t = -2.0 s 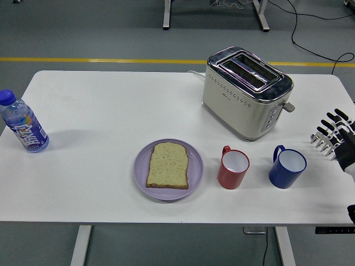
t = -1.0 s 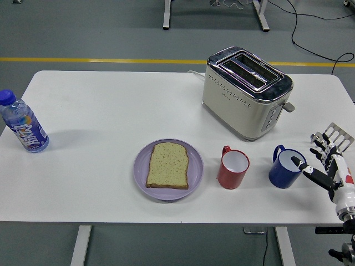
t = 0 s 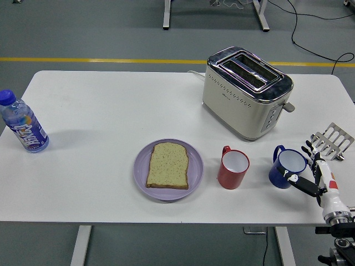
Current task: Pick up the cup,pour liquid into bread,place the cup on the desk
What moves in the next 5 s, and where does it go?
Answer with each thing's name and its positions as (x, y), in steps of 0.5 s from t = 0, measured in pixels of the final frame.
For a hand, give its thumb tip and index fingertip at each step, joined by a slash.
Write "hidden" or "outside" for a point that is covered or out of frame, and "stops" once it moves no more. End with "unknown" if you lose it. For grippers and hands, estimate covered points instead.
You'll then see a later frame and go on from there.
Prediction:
blue mug: (288, 167) (288, 167) (288, 167) (288, 167) (288, 167) (290, 165) (291, 164) (291, 161) (292, 161) (297, 159) (299, 142)
five-fingered robot hand: (279, 168)/(307, 142) (276, 171)/(305, 147) (273, 170)/(301, 146) (272, 169)/(300, 145) (273, 168)/(300, 144) (274, 166)/(301, 144) (277, 164)/(300, 144) (278, 161)/(297, 146) (279, 161)/(297, 146) (284, 157)/(304, 143) (285, 145)/(304, 125)

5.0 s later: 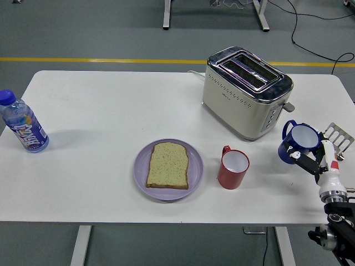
blue mug: (299, 142) (293, 125) (276, 110) (250, 101) (222, 97) (199, 99) (187, 102) (182, 104) (169, 106) (167, 104) (168, 101)
five-fingered robot hand: (285, 145)/(304, 125) (279, 128)/(296, 106) (261, 114)/(278, 89) (235, 106)/(251, 78) (208, 105)/(220, 74) (188, 112)/(197, 80) (177, 118)/(181, 86) (173, 121)/(172, 88) (161, 125)/(155, 91) (161, 121)/(151, 88) (166, 119)/(150, 87)

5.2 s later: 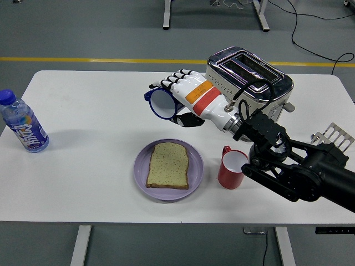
blue mug: (169, 100) (174, 96) (174, 100) (173, 104) (173, 107) (174, 107) (175, 104) (175, 101) (177, 100) (179, 99) (190, 97)
five-fingered robot hand: (169, 118)/(150, 86) (175, 113)/(154, 83) (179, 116)/(155, 89) (179, 121)/(154, 95) (179, 124)/(154, 99) (179, 124)/(155, 98) (175, 121)/(156, 90) (171, 120)/(156, 85) (170, 120)/(161, 84) (171, 115)/(166, 80) (180, 109)/(180, 75)

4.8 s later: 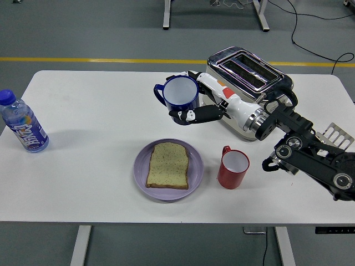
blue mug: (180, 99) (205, 95) (241, 87) (281, 86) (309, 99) (320, 116) (314, 131) (307, 141) (298, 150) (291, 156) (288, 162)
five-fingered robot hand: (170, 113)/(168, 79) (194, 102)/(200, 70) (228, 91)/(244, 63) (267, 88)/(285, 62) (294, 102)/(313, 76) (305, 119)/(322, 93) (299, 134)/(314, 110) (292, 144)/(308, 121) (283, 152)/(297, 131) (277, 158)/(290, 136) (274, 165)/(286, 143)

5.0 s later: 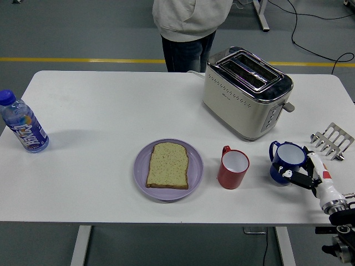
five-fingered robot hand: (274, 165)/(286, 143) (271, 166)/(283, 146) (273, 167)/(284, 147) (274, 170)/(286, 150) (275, 173)/(288, 152) (274, 172)/(288, 150) (274, 170)/(289, 147) (276, 171)/(294, 145) (276, 175)/(295, 145) (277, 174)/(296, 143) (280, 166)/(302, 133)

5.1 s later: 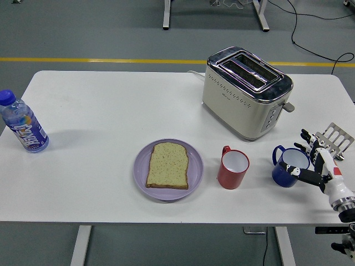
five-fingered robot hand: (281, 163)/(303, 131) (280, 142)/(305, 105) (305, 104)/(338, 65) (327, 93)/(347, 71) (354, 94)/(352, 87) (354, 107)/(349, 103) (354, 112)/(349, 110) (351, 114)/(342, 112) (338, 115)/(332, 111) (337, 114)/(334, 110) (338, 111)/(337, 110)

